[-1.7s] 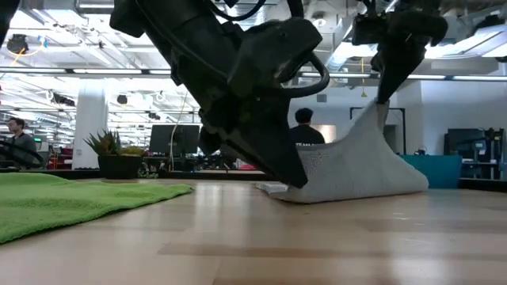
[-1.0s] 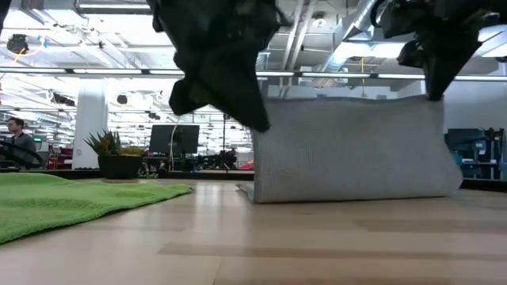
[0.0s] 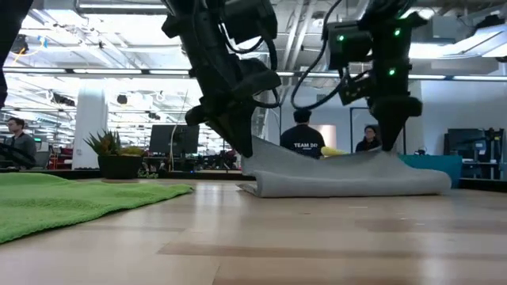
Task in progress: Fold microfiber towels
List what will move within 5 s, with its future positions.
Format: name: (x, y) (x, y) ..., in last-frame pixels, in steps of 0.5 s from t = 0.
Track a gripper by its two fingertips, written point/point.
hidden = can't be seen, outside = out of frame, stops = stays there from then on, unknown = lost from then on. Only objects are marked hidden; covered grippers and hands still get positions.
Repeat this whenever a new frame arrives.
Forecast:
gray microfiber towel: (345, 174) (345, 178) (345, 182) (345, 184) (345, 184) (345, 184) (345, 184) (345, 184) (343, 184) (332, 181) (316, 174)
robot's left gripper: (248, 157)/(248, 157) (246, 160)/(246, 160) (244, 158)/(250, 158) (246, 147)/(255, 146) (251, 122)/(256, 123) (263, 120)/(271, 120) (264, 119)/(270, 120) (264, 119)/(270, 120) (264, 119)/(270, 120) (261, 123)/(268, 122) (234, 133)/(244, 132)
robot's right gripper: (387, 149)/(387, 148) (388, 161)/(388, 161) (389, 163)/(387, 159) (383, 135)/(379, 131) (427, 124)/(409, 122) (439, 154)/(417, 150) (445, 189)/(422, 182) (437, 197)/(417, 188) (417, 193)/(409, 188) (400, 175)/(399, 175) (365, 150)/(365, 150)

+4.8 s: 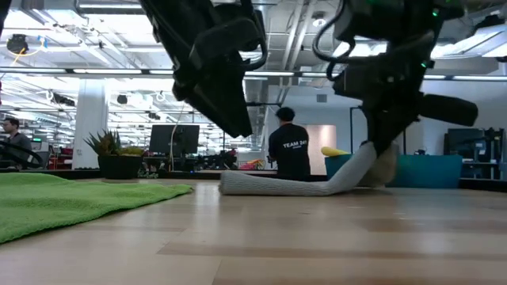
gray microfiber towel: (321, 176) (308, 171) (294, 166) (281, 163) (267, 168) (257, 168) (255, 169) (252, 167) (249, 165) (249, 167) (250, 170)
robot's left gripper: (238, 135)/(247, 135) (228, 127)/(240, 125) (217, 126)/(233, 122) (196, 127)/(214, 122) (184, 126)/(202, 122) (180, 126)/(198, 123) (178, 127)/(195, 123) (176, 127)/(194, 123) (171, 127)/(188, 123) stops
robot's right gripper: (373, 156)/(373, 156) (352, 141)/(352, 141) (321, 130)/(320, 129) (298, 117)/(297, 116) (282, 143)/(281, 143) (263, 140)/(261, 139) (266, 143)/(258, 136) (256, 136)/(240, 119) (248, 131)/(234, 114) (248, 126)/(230, 107) (240, 118)/(226, 98)

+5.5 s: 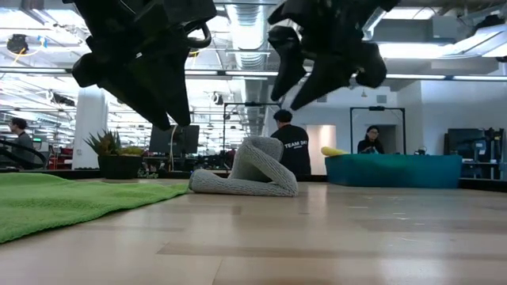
gray microfiber towel: (250, 170) (250, 170) (246, 170) (246, 170) (246, 170) (245, 169) (242, 171) (239, 177) stops
robot's left gripper: (167, 128)/(184, 124) (165, 128)/(181, 126) (163, 128)/(179, 126) (161, 129)/(177, 127) (160, 129)/(176, 127) (160, 129)/(175, 128) (160, 129)/(175, 128) (158, 129)/(173, 128) stops
robot's right gripper: (294, 109)/(273, 100) (285, 150)/(264, 139) (245, 128)/(235, 116) (261, 106)/(250, 96) (266, 153)/(252, 143) (233, 136)/(227, 125) (225, 127)/(217, 115) (270, 115)/(261, 109) (295, 124)/(300, 139) (284, 168)/(298, 182) (266, 172)/(280, 188)

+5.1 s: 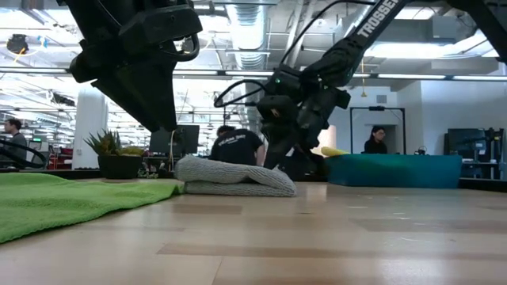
gray microfiber towel: (235, 177) (246, 171) (257, 165) (273, 156) (316, 134) (354, 124) (374, 135) (383, 153) stops
robot's left gripper: (156, 129)/(170, 129) (156, 129)/(170, 129) (156, 129)/(170, 129) (158, 129)/(171, 129) (161, 128)/(174, 129) (203, 107)/(216, 109) (236, 92)/(247, 94) (238, 94)/(249, 96) (238, 96)/(249, 99) (238, 98)/(249, 100) (198, 108)/(211, 107)
robot's right gripper: (265, 171)/(278, 188) (270, 184)/(276, 189) (271, 173)/(272, 173) (284, 128)/(284, 128) (316, 96)/(316, 97) (358, 96)/(358, 96) (374, 117)/(374, 117) (388, 145)/(389, 145) (389, 146)/(390, 145) (392, 145)/(400, 142) (376, 108)/(385, 108)

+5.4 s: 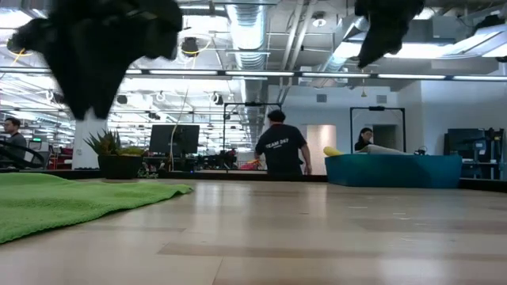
green microfiber towel: (63, 199) (78, 204) (93, 208) (106, 210) (118, 207) (120, 207) (120, 207) (120, 207) (120, 207) (122, 206) (130, 203)
robot's left gripper: (85, 118)/(103, 117) (54, 184)/(75, 187) (107, 197)/(124, 200) (207, 181)/(222, 178) (197, 91)/(210, 77) (58, 63)/(76, 44) outside outside outside stops
robot's right gripper: (358, 59)/(359, 68) (368, 27)/(360, 43) (369, 25)/(361, 42) (369, 25)/(361, 42) (375, 20)/(359, 36) (332, 20)/(310, 31) (272, 62)/(256, 71) (214, 97)/(198, 104) (193, 168)/(183, 167) (210, 184)/(208, 183) (234, 195)/(233, 190)

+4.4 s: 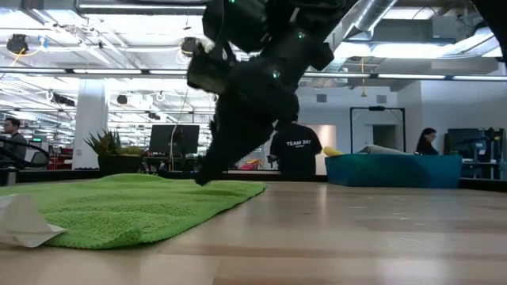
green microfiber towel: (120, 207) (128, 204) (139, 199) (139, 199) (139, 199) (139, 199) (139, 199) (136, 197) (138, 194) stops
robot's right gripper: (201, 178)/(199, 179) (231, 194)/(229, 190) (251, 189)/(249, 183) (281, 141)/(254, 135) (294, 154)/(260, 145) (297, 168)/(260, 156) (293, 225)/(255, 202) (265, 214)/(251, 201) (257, 207)/(256, 206) (261, 199)/(261, 199) (257, 196)/(257, 196)

